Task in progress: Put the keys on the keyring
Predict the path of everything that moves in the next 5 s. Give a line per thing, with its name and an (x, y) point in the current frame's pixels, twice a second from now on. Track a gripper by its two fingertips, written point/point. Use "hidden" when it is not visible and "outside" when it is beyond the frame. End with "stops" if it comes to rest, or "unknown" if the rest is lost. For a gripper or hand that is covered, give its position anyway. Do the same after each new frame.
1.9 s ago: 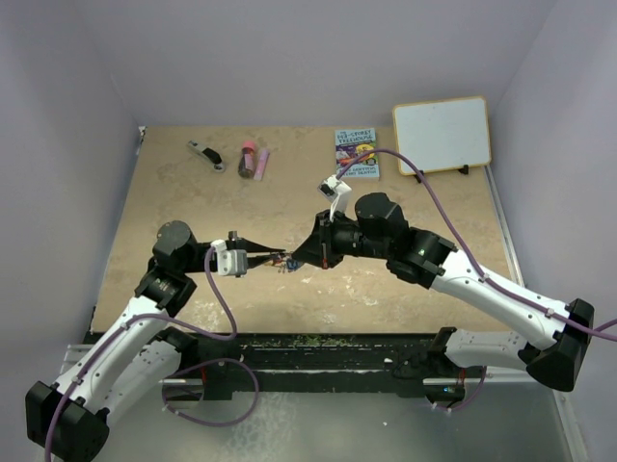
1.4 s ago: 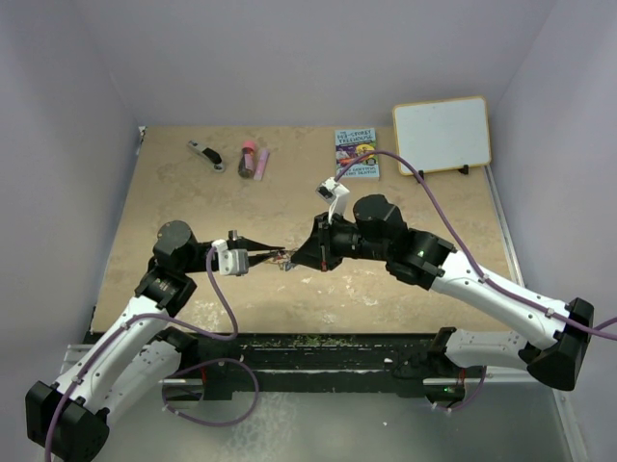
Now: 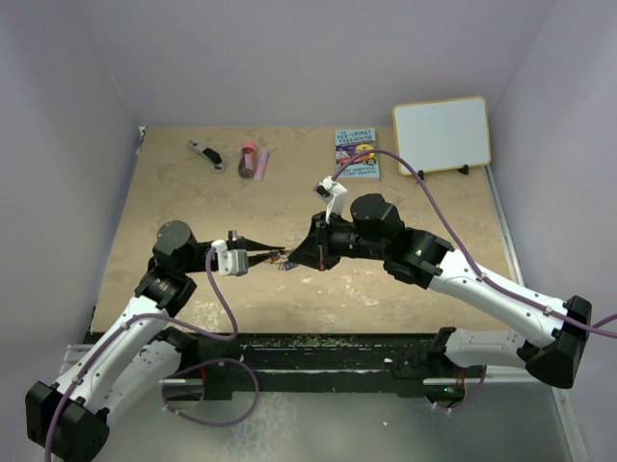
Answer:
large keyring with yellow grip: (281, 257) (281, 257) (281, 256) (281, 255) (281, 254) (281, 252) (280, 252) (281, 252) (284, 255) (282, 253) (256, 231)
key with blue tag: (289, 263) (289, 262) (288, 261) (287, 260) (286, 258) (285, 256) (285, 256) (284, 262) (282, 279) (285, 300) (289, 312)
robot's left gripper: (285, 250)/(285, 250) (285, 250)/(285, 250) (285, 248)/(285, 248) (284, 246)/(285, 247) (284, 246)/(284, 246) (284, 245)/(284, 245) (284, 244)/(284, 245) (284, 244)/(284, 245) (284, 244)/(284, 245) (285, 247)/(285, 248) (259, 218)/(260, 218)
robot's right gripper: (290, 257)/(290, 257) (288, 255)/(288, 255) (286, 255)/(286, 255) (282, 254)/(282, 254) (280, 253)/(280, 253) (278, 251)/(278, 251) (278, 250)/(278, 250) (278, 248)/(278, 248) (278, 247)/(278, 247) (283, 238)/(283, 238) (307, 275)/(316, 272)

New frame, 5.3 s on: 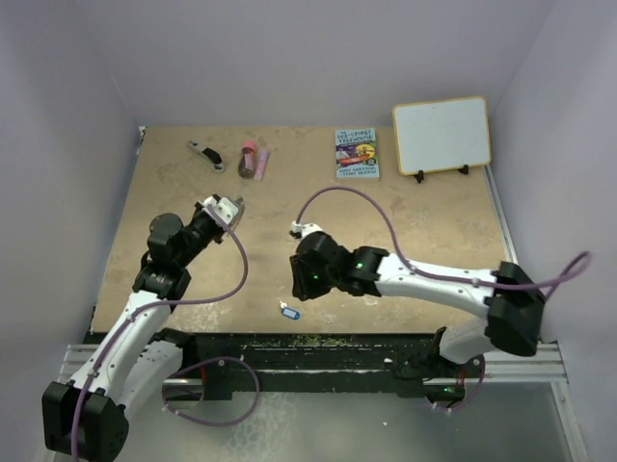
large keyring with yellow grip: (232, 213) (221, 216) (220, 222) (221, 223) (222, 223) (223, 223) (225, 223) (226, 223) (227, 223) stops
key with blue tag: (289, 312) (289, 312) (289, 312) (289, 312) (289, 312) (290, 311) (291, 309) (292, 310) (292, 309) (294, 306) (302, 306)
robot's left gripper: (233, 203)/(234, 204) (219, 205)/(219, 206) (219, 208)/(219, 208) (220, 209)/(220, 210) (221, 210)/(221, 210) (222, 210)/(222, 210) (224, 209)/(224, 209) (224, 209)/(224, 210) (224, 210)/(224, 211) stops
robot's right gripper: (294, 292)/(302, 290) (280, 306)/(287, 303) (279, 306)/(285, 304) (278, 308)/(284, 306) (281, 310)/(283, 309) (286, 304)/(286, 304) (280, 300)/(287, 298) (281, 305)/(289, 302) (280, 305)/(286, 302) (288, 301)/(288, 301) (297, 292)/(297, 292)

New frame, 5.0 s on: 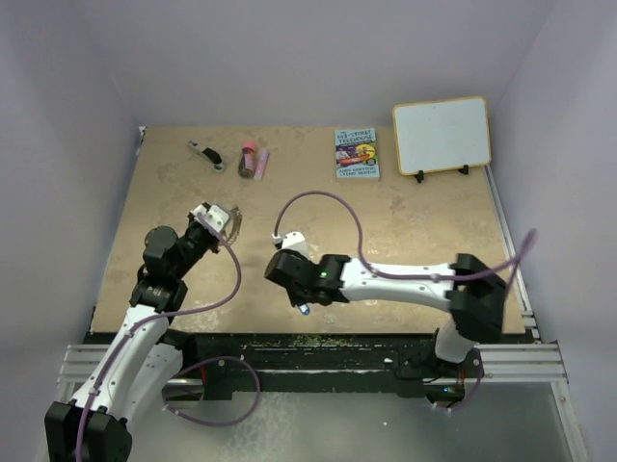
large keyring with yellow grip: (229, 225) (237, 232) (238, 234) (238, 234) (237, 234) (237, 234) (237, 234) (242, 237) (260, 254) (265, 262) (265, 264)
key with blue tag: (302, 306) (303, 307) (301, 305) (300, 305) (300, 306) (300, 306) (299, 307) (301, 297) (291, 267) (278, 263) (272, 259)
robot's left gripper: (228, 212)/(229, 213) (239, 220)/(239, 220) (238, 221)/(239, 221) (238, 221)/(238, 221) (238, 221)/(238, 221) (238, 221)/(238, 221) (237, 221)/(237, 221) (240, 223)/(241, 223) (264, 242)/(264, 243) (266, 248)/(266, 248) (266, 250)/(266, 250)
robot's right gripper: (297, 292)/(297, 292) (281, 299)/(290, 295) (301, 287)/(312, 287) (304, 295)/(305, 295) (299, 296)/(306, 296) (301, 296)/(301, 296) (299, 298)/(301, 298) (305, 289)/(305, 289) (297, 253)/(297, 253) (280, 256)/(280, 256) (275, 250)/(275, 250)

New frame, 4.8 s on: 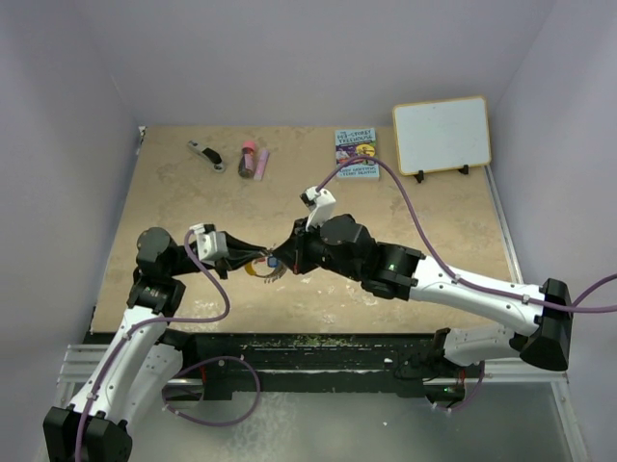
key with blue tag: (272, 260) (272, 259) (271, 260) (271, 261) (270, 261) (269, 260) (265, 257) (264, 256) (260, 253) stops
robot's right gripper: (275, 251)/(275, 251) (274, 251)/(274, 251) (272, 253)/(272, 253) (271, 252)/(271, 252) (271, 252)/(271, 252) (266, 252)/(266, 252) (261, 249)/(261, 249) (260, 248)/(260, 248) (253, 245)/(253, 245) (251, 243)/(251, 243) (251, 240)/(251, 240)

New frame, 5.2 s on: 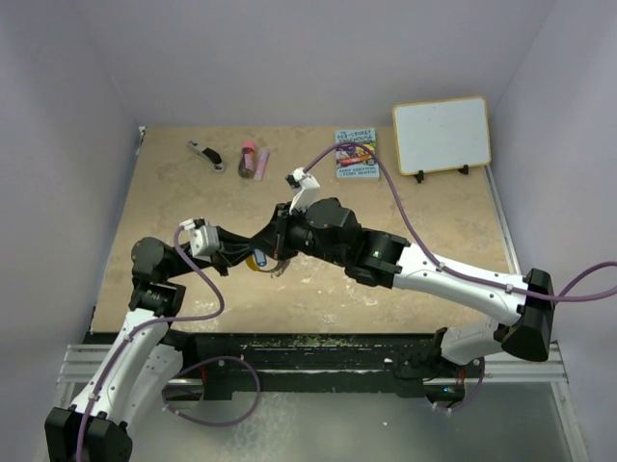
robot's right gripper: (250, 240)/(251, 239) (255, 241)/(260, 240) (264, 239)/(270, 237) (291, 245)/(304, 232) (289, 254)/(300, 236) (275, 256)/(282, 241) (272, 258)/(278, 245) (268, 253)/(273, 242) (266, 252)/(270, 241) stops

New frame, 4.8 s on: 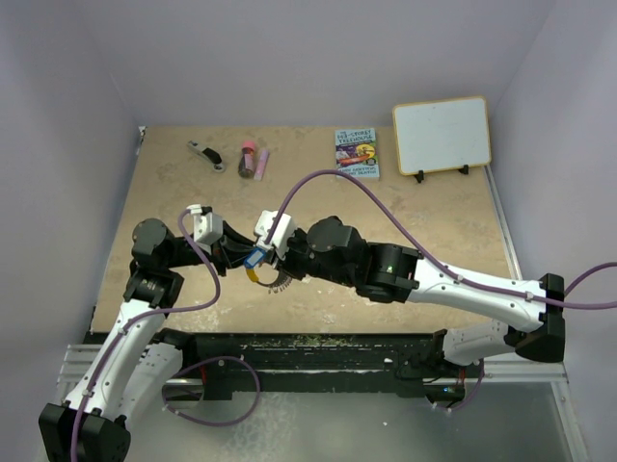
large keyring with yellow grip: (268, 269) (268, 269) (268, 270) (268, 273) (267, 273) (265, 272) (284, 280) (293, 284) (290, 286) (284, 286) (281, 283)
key with blue tag: (255, 257) (255, 258) (256, 259) (256, 259) (257, 259) (258, 259) (280, 262) (287, 265) (283, 266) stops
robot's left gripper: (269, 249)/(269, 249) (269, 250)/(269, 250) (269, 251)/(269, 252) (269, 252)/(269, 252) (268, 253)/(268, 253) (268, 251)/(268, 253) (268, 250)/(268, 256) (269, 238)/(270, 258) (274, 242)/(274, 266) (277, 243)/(276, 266) (277, 249)/(277, 260)
robot's right gripper: (265, 255)/(269, 244) (265, 255)/(269, 246) (265, 256)/(269, 247) (266, 253)/(267, 252) (267, 252)/(267, 252) (268, 252)/(268, 252) (285, 259)/(285, 259) (291, 265)/(291, 265) (290, 266)/(290, 266) (287, 266)/(287, 266) (284, 263)/(284, 263)

